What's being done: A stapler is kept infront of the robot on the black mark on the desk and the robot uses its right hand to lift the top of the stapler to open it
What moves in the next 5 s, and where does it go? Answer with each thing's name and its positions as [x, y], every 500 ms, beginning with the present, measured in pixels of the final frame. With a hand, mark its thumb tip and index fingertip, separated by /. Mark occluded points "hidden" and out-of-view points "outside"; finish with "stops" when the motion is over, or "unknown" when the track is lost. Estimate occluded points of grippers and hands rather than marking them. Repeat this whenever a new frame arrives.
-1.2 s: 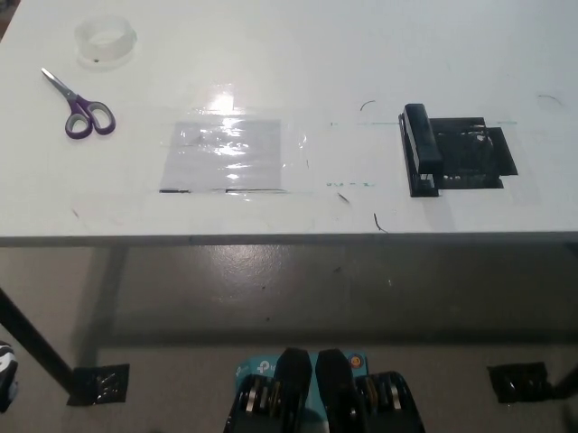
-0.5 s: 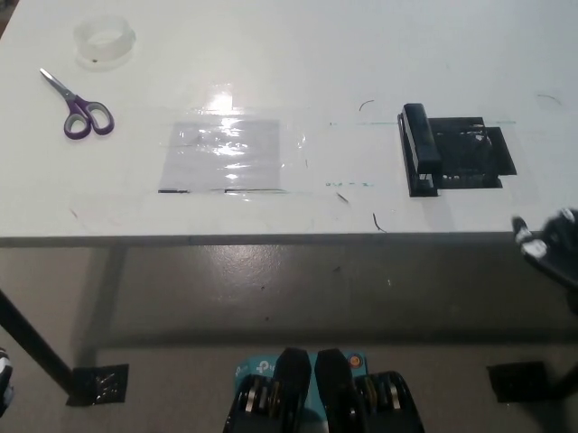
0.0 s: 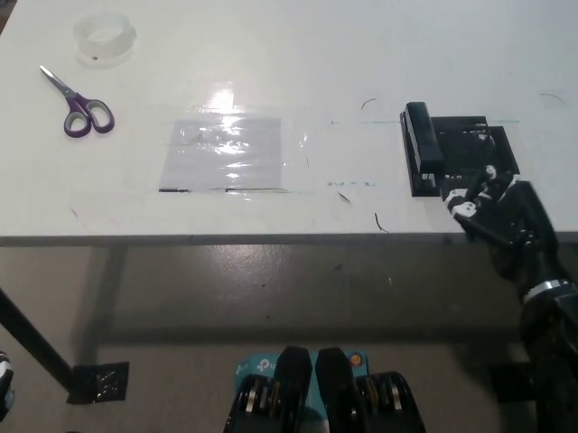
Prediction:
black stapler: [422, 149] [421, 149] [421, 149] [421, 149] [421, 149] [421, 149] [421, 147] [422, 144] [420, 131] [416, 117] [413, 107]
right robot hand: [446, 181]/[489, 168] [422, 186]/[458, 176] [441, 188]/[472, 186] [461, 180]/[479, 187] [437, 163]/[445, 176] [417, 165]/[429, 176] [415, 151]/[429, 163] [410, 107]/[423, 121] [403, 63]/[418, 79] [392, 31]/[410, 47] [385, 8]/[405, 24]

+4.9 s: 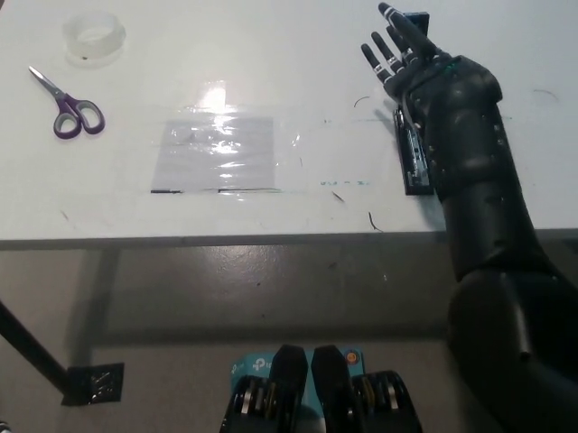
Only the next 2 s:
black stapler: [413, 106] [415, 108] [422, 131] [421, 148] [420, 149]
right robot hand: [383, 6]/[404, 23] [391, 14]/[409, 29] [407, 79]/[434, 94] [409, 159]/[440, 170] [403, 201]/[427, 207]

